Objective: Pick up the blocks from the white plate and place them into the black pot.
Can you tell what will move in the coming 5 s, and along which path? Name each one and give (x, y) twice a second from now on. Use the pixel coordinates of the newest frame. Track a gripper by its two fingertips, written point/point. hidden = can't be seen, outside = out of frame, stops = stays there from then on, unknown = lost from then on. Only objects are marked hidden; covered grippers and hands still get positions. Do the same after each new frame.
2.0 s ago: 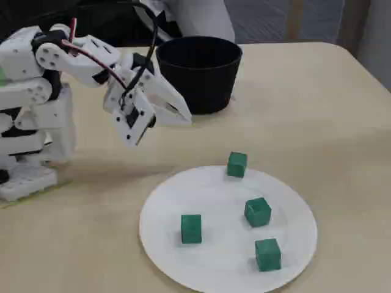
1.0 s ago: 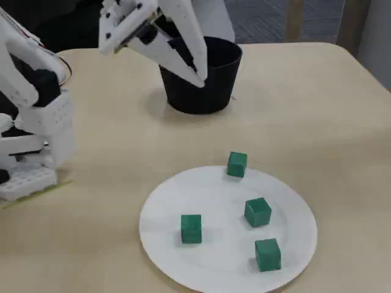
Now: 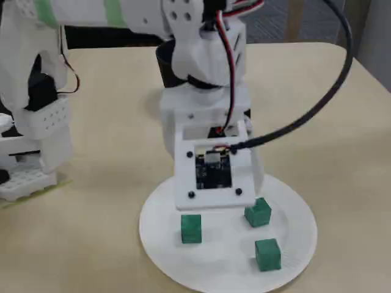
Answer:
green block: (268, 255) (268, 255) (268, 255) hidden hidden hidden (304, 78) (244, 18) (202, 14) hidden hidden
gripper: (204, 198)/(251, 196) (212, 223)/(276, 228) (229, 241)/(295, 246) (238, 251)/(297, 256) (249, 253)/(291, 258) (255, 255)/(273, 257) (298, 180)/(318, 177) (243, 12)/(255, 1) (194, 21)/(201, 11) (193, 31)/(199, 22) (192, 38)/(195, 34)

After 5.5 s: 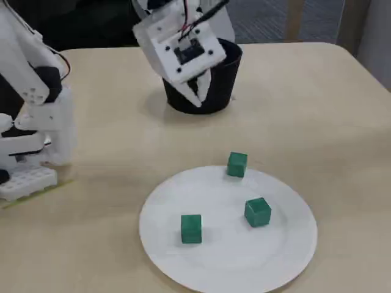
green block: (191, 229) (191, 229) (191, 229) (191, 229) (191, 229) (186, 229) (205, 209) (217, 162) (212, 104) (208, 47) hidden
gripper: (200, 106)/(200, 106) (170, 150)/(170, 150) (180, 194)/(180, 194) (166, 222)/(200, 222) (172, 223)/(209, 223) (173, 227)/(204, 227) (179, 228)/(195, 228) (248, 99)/(261, 90) (196, 14)/(203, 4) (199, 27)/(205, 17) (205, 32)/(212, 22)

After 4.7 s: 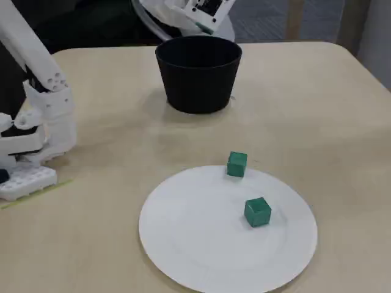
green block: (206, 24) (222, 69) hidden hidden hidden hidden hidden hidden hidden hidden hidden
green block: (258, 212) (258, 212) (258, 212) (258, 212) (258, 212) (258, 212) (258, 212) hidden (276, 139) (302, 29) hidden
gripper: (205, 30)/(211, 21) (205, 35)/(217, 15) (223, 56)/(223, 56) (212, 159)/(212, 159) (230, 196)/(230, 196) (233, 194)/(273, 187) (233, 205)/(281, 202) (234, 218)/(250, 218) (283, 168)/(299, 165) outside outside

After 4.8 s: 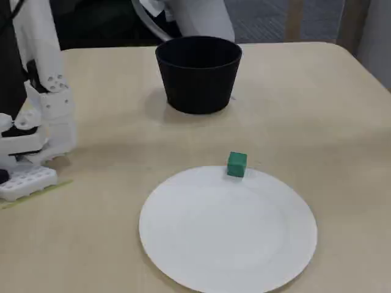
green block: hidden (185, 9) (189, 48) hidden hidden hidden hidden hidden hidden hidden hidden
green block: (237, 165) (237, 165) (237, 165) (237, 165) (237, 165) (237, 165) (237, 165) (237, 165) (240, 162) (258, 148) (275, 135)
gripper: outside (185, 25)/(192, 16) (186, 56)/(193, 48) (196, 50)/(211, 31) (242, 33)/(242, 33) (234, 127)/(234, 127) (214, 145)/(236, 150) (212, 152)/(248, 159) (217, 158)/(256, 165) (223, 168)/(249, 173) (251, 162)/(265, 162)

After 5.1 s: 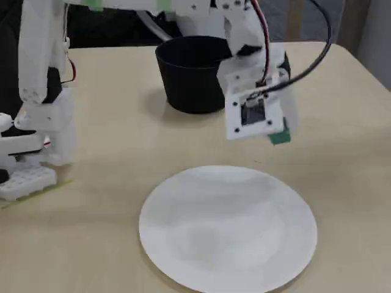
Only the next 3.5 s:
green block: (279, 132) hidden hidden (217, 66) hidden hidden hidden hidden
gripper: (272, 141)/(286, 139) (241, 31)/(250, 21) (204, 41)/(211, 32) (200, 45)/(208, 34) (229, 60)/(229, 60) (188, 112)/(189, 112) (178, 136)/(178, 136) (178, 137)/(178, 137)

